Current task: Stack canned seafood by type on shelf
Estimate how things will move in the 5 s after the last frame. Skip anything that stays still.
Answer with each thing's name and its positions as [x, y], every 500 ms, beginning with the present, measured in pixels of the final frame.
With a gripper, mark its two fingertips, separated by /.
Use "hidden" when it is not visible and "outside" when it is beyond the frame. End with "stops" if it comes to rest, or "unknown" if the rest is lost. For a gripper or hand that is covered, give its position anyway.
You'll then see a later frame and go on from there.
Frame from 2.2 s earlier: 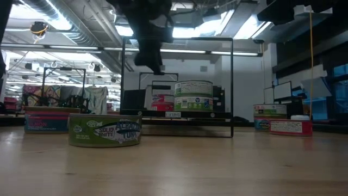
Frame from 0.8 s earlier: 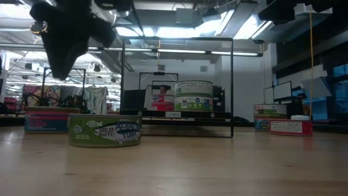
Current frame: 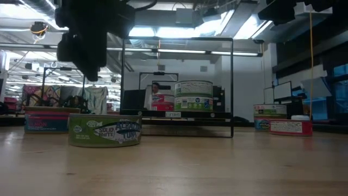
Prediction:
green albacore tuna can: [105, 131] [105, 131] [106, 131] [107, 131] [110, 133] [109, 134] [99, 125] [113, 68] [143, 23] [159, 10] [169, 3]
robot's left gripper: [94, 80]/[100, 67] [81, 109]/[90, 101] [82, 121]/[92, 114] [86, 126]/[91, 123] [98, 121]/[98, 121] [98, 119]/[98, 119] [89, 113]/[89, 113] [100, 73]/[100, 73] [131, 30]/[131, 30] [137, 21]/[137, 21] [145, 8]/[145, 8]
robot's right gripper: outside/[261, 5] outside [299, 4]/[254, 26] [284, 53]/[244, 61] [255, 83]/[223, 75] [243, 75]/[215, 63] [242, 76]/[215, 64] [239, 70]/[212, 56] [216, 21]/outside outside outside

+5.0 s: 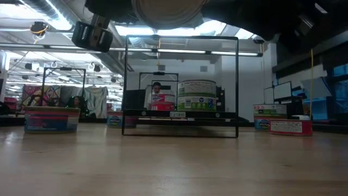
green albacore tuna can: [169, 3] [167, 2] [168, 1] [169, 1] hidden hidden [205, 54] [203, 76] hidden hidden hidden
robot's left gripper: [145, 8]/[145, 8] [145, 9]/[145, 8] [137, 10]/outside outside outside [137, 3]/outside [136, 10]/outside [136, 13]/[136, 3] stops
robot's right gripper: outside outside outside outside outside outside [213, 47]/[212, 41] [205, 77]/[203, 72] [199, 90]/[197, 84] [197, 92]/[196, 86] [199, 96]/[197, 87]

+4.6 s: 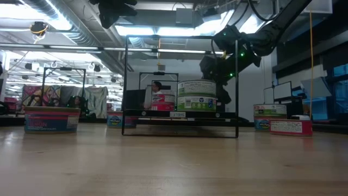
robot's left gripper: [137, 14]/[136, 5] [137, 14]/[136, 5] [137, 14]/[136, 5] [137, 14]/[136, 5] [137, 14]/[136, 5] [137, 14]/[136, 5] [137, 14]/[136, 5] [115, 33]/[116, 23] [60, 62]/[64, 57] [41, 101]/[46, 99] [42, 117]/[47, 113]
robot's right gripper: [198, 92]/[196, 86] [200, 96]/[197, 87] [202, 96]/[199, 87] [200, 95]/[198, 87] [201, 96]/[199, 87] [206, 98]/[203, 90] [214, 81]/[212, 72] [222, 45]/[221, 37] [221, 19]/[215, 11] outside [237, 32]/[218, 23]

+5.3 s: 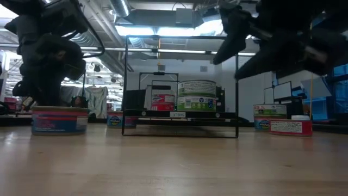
blue and pink salmon can: [60, 121] [66, 121] [65, 119] [73, 113] [80, 109] [85, 109] [86, 109] [84, 109] stops
robot's left gripper: [51, 115]/[52, 113] [60, 110]/[60, 110] [48, 113]/[48, 113] [63, 122]/[63, 122] [66, 133]/[66, 133] [80, 107]/[80, 107] [90, 3]/[90, 3] [92, 6]/outside [82, 20]/outside [92, 17]/outside [76, 60]/[84, 38]
robot's right gripper: [236, 64]/[215, 52] [210, 60]/[192, 47] [202, 65]/[183, 48] [200, 83]/[182, 54] [149, 71]/[140, 39] [141, 66]/[135, 36] [145, 73]/[139, 44] stops

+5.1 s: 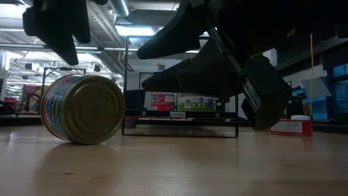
blue and pink salmon can: [83, 109] [83, 109] [84, 109] [85, 109] [88, 81] [111, 27] [137, 8] [146, 25] [151, 52] [154, 71] [153, 75]
robot's left gripper: [76, 64]/[85, 44] [77, 81]/[88, 67] [82, 91]/[94, 80] [87, 99]/[92, 96] [81, 82]/[80, 80] outside outside [145, 16]/[144, 19] [148, 44]/[145, 47] [156, 69]/[152, 73] [135, 69]/[132, 73]
robot's right gripper: [144, 70]/[139, 43] [144, 71]/[139, 43] [144, 70]/[139, 43] [148, 68]/[147, 43] [170, 43]/[174, 24] outside outside outside [284, 3]/[273, 3] stops

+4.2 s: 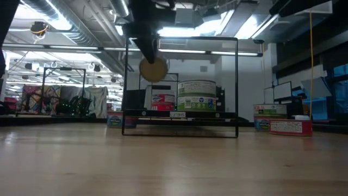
blue and pink salmon can: [154, 69] [153, 73] [153, 77] [153, 82] [154, 89] [156, 97] [157, 99] [158, 103] stops
robot's left gripper: [155, 58]/[152, 61] [145, 77]/[140, 81] [138, 72]/[136, 75] [151, 77]/[146, 85] [153, 91]/[145, 101] [156, 93]/[148, 104] [157, 92]/[148, 105] [159, 91]/[152, 102] [157, 79]/[153, 88] [122, 90]/[115, 94] [112, 103]/[104, 109]
robot's right gripper: [283, 2]/[273, 3] [285, 3]/[274, 4] [282, 0]/[273, 4] outside/[271, 1] outside stops

